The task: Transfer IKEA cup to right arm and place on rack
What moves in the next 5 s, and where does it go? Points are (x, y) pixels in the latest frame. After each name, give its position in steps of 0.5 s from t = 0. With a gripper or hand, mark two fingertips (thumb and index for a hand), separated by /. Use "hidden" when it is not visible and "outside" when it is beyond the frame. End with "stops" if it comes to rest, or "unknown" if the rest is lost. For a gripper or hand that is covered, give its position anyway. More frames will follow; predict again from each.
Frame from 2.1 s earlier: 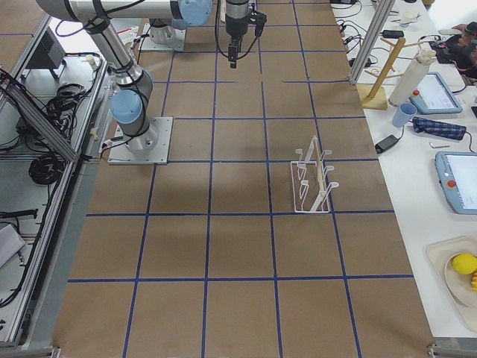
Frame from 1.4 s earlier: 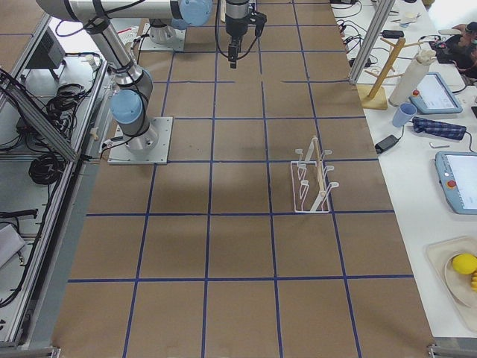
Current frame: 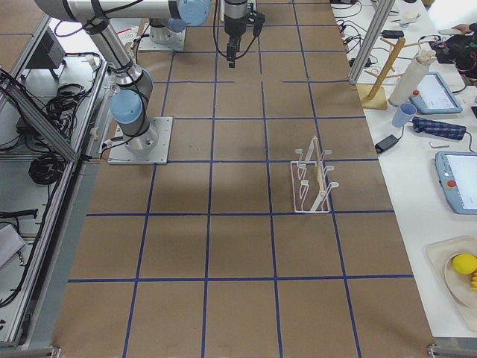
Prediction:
robot's left gripper: outside outside outside outside outside outside outside outside outside outside (250, 0)/outside
robot's right gripper: (237, 53)/(232, 67) (236, 31)/(231, 50) (234, 3)/(230, 26) outside/(238, 9) outside/(248, 3) outside/(256, 3) outside/(254, 10) outside/(250, 4) outside/(250, 1) outside outside

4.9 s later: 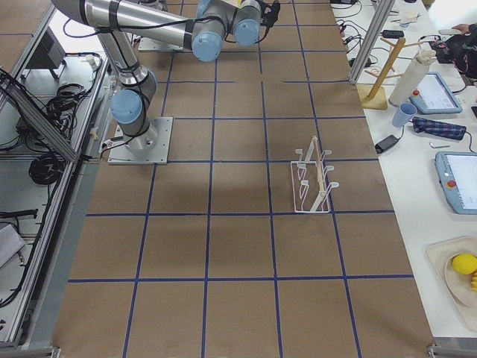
pale grey plastic cup: hidden hidden hidden hidden hidden hidden (289, 112) (294, 127) (299, 139) (300, 145) (301, 148)
person's hand: (454, 31)/(452, 28) (454, 31)/(452, 28) (454, 31)/(452, 28) (454, 31)/(452, 28) (454, 31)/(452, 28) (454, 31)/(452, 28) (454, 31)/(452, 28) (454, 31)/(452, 28) (454, 31)/(452, 28) (454, 31)/(452, 28) (438, 24)/(434, 20)
robot's left gripper: (250, 0)/outside outside outside outside outside outside stops
robot's right gripper: outside outside outside/(269, 11) (266, 29)/(261, 45) (262, 67)/(262, 82) (274, 83)/(279, 95) (292, 101)/(298, 112) (297, 120)/(302, 132) (300, 129)/(305, 141) (300, 134)/(304, 147) (302, 139)/(306, 152)

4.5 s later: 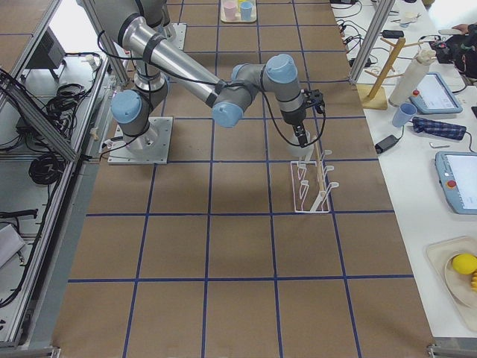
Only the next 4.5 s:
pale grey plastic cup: (300, 145) (301, 149) (301, 152) (299, 154) (298, 157) stops
person's hand: (454, 31)/(452, 28) (437, 24)/(433, 19) (422, 18)/(416, 12) (429, 25)/(424, 20) (436, 31)/(432, 27) (443, 37)/(439, 34) stops
robot's right gripper: (300, 134)/(304, 147) (302, 140)/(306, 152) (302, 142)/(306, 155) (301, 145)/(304, 158) (298, 144)/(303, 162) (292, 138)/(296, 155) (272, 111)/(273, 129) (249, 68)/(246, 85) (238, 49)/(235, 64) (236, 51)/(234, 65)

